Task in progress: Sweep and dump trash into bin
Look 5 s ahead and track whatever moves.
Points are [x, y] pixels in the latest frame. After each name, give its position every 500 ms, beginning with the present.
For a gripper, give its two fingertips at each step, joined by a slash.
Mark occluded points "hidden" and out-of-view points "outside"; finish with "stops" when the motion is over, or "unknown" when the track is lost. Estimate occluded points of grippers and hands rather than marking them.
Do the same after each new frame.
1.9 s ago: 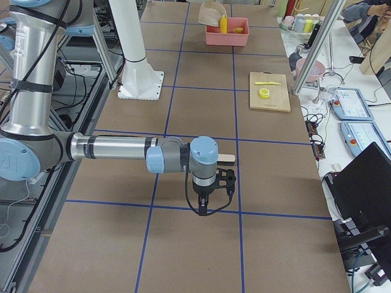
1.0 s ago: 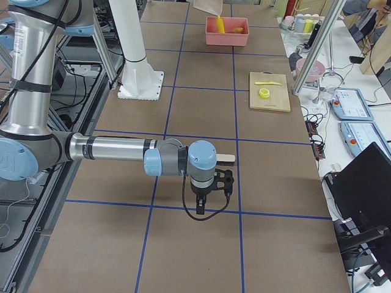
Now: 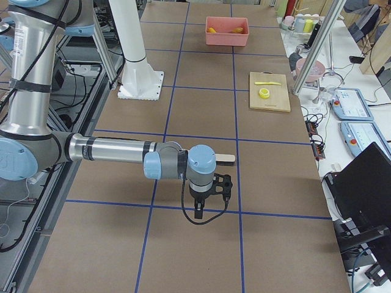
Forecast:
beige dustpan: hidden hidden hidden hidden hidden hidden hidden hidden [215, 32] [207, 42] [203, 50]
robot's left gripper: outside outside outside outside outside outside outside [214, 6]/[211, 8] [208, 25]/[204, 26] [205, 37]/[201, 37] [207, 43]/[203, 43]

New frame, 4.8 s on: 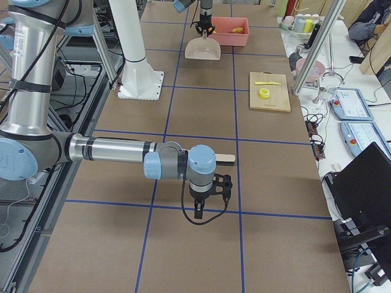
beige dustpan: [203, 48] [203, 54] [204, 58] stops
robot's left gripper: [206, 41]/[202, 41] [209, 47]/[205, 46] [211, 51]/[207, 50] [211, 51]/[207, 50] [215, 49]/[204, 46] [219, 38]/[208, 36] [229, 21]/[216, 21] [235, 1]/[225, 4] outside outside outside

